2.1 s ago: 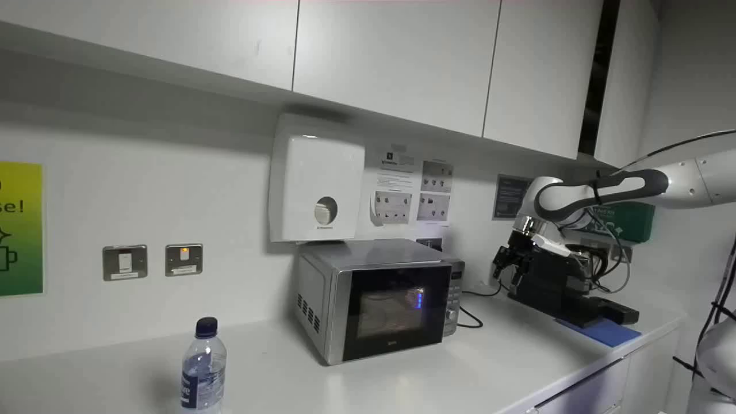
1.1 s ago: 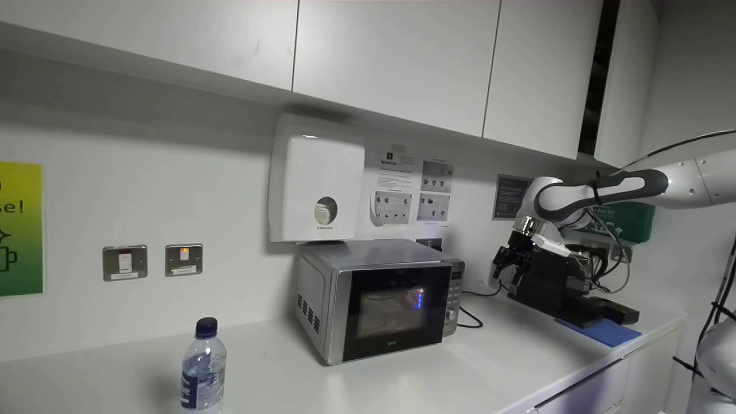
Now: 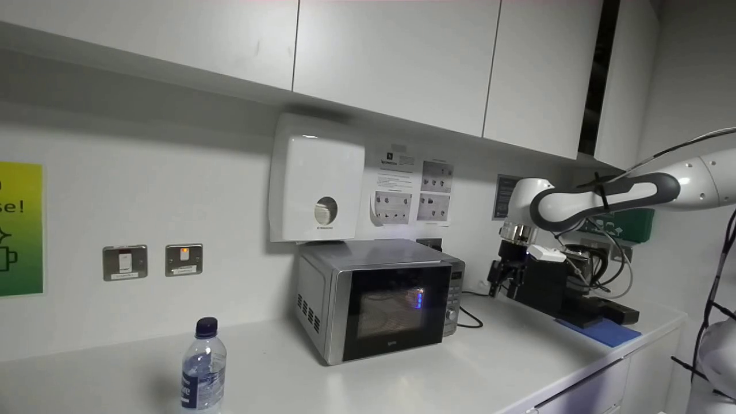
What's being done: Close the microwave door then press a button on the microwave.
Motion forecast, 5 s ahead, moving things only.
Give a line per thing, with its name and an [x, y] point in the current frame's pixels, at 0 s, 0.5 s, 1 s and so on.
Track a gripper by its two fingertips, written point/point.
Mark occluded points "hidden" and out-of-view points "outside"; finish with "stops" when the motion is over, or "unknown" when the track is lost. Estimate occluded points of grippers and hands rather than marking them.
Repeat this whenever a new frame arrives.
gripper: [509, 297]/[492, 298] [504, 305]/[487, 307] [493, 313]/[476, 315] [477, 314]/[460, 318] [464, 319]/[448, 327] [457, 320]/[440, 329] [448, 312]/[441, 316] [442, 309]/[442, 309] [438, 297]/[438, 298] [438, 290]/[437, 290] [440, 290]/[440, 290]

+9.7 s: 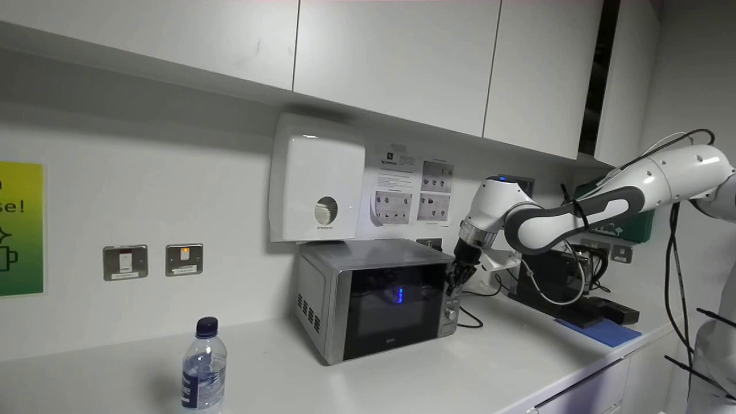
gripper: [448, 295]/[448, 295] [456, 297]/[456, 297] [466, 298]/[466, 298] [486, 297]/[485, 297] [508, 299]/[507, 299] [521, 301]/[521, 301] [523, 302]/[523, 302] [523, 302]/[523, 302] [523, 302]/[523, 302] [523, 302]/[523, 303] [509, 304]/[508, 304]

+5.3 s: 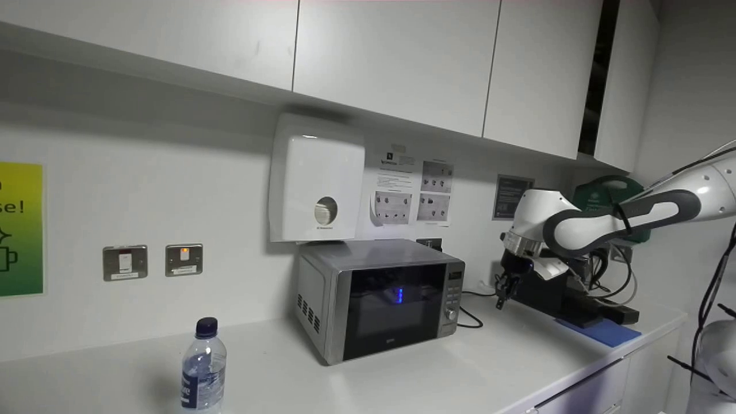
gripper: [498, 309]/[498, 309] [479, 311]/[479, 311] [464, 311]/[464, 311] [461, 311]/[461, 311] [461, 311]/[461, 311] [460, 307]/[460, 307] stops

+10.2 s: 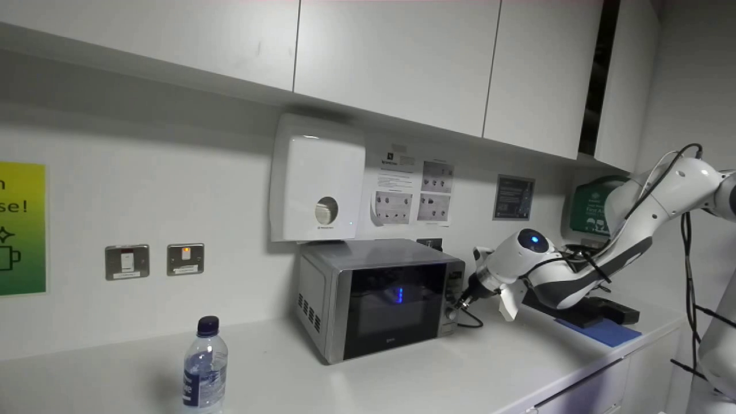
gripper: [455, 306]/[455, 306] [455, 306]/[455, 306] [457, 297]/[456, 297] [466, 302]/[466, 302] [478, 296]/[478, 296] [486, 288]/[486, 288] [488, 284]/[487, 284] [484, 288]/[484, 288] [479, 297]/[479, 297] [481, 298]/[476, 300] [485, 292]/[467, 298]

